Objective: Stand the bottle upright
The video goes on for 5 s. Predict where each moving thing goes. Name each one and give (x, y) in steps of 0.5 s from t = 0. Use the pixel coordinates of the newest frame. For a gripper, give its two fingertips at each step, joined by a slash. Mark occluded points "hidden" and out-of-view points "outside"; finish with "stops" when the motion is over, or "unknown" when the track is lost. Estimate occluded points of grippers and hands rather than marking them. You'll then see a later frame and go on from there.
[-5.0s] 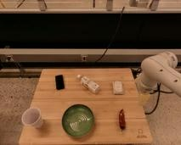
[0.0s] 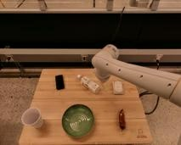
robot's right gripper: (105, 91)/(94, 75) (103, 90)/(92, 75) (102, 89)/(91, 74) (100, 89)/(90, 74) (99, 89)/(89, 74) (98, 89)/(89, 74) (97, 89)/(89, 74) (95, 89)/(89, 74) (94, 89)/(89, 73) (93, 89)/(89, 74) (93, 90)/(90, 75)

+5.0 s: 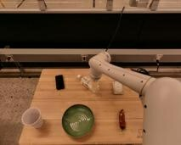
white plastic bottle: (89, 84) (89, 84) (88, 85) (87, 85) (86, 85) (85, 85) (84, 85) (84, 85) (83, 85) (82, 85) (81, 85)
robot's right gripper: (93, 90)/(90, 75) (93, 92)/(90, 77) (93, 92)/(90, 78) (94, 93)/(90, 78) (93, 93)/(90, 79) (94, 93)/(90, 79) (94, 93)/(89, 79) (93, 93)/(89, 80) (93, 94)/(89, 80) (92, 91)/(89, 83) (90, 89)/(89, 85)

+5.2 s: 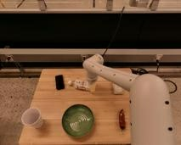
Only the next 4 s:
white plastic bottle: (81, 85) (80, 86) (80, 86) (79, 87) (79, 87) (78, 88) (78, 88) stops

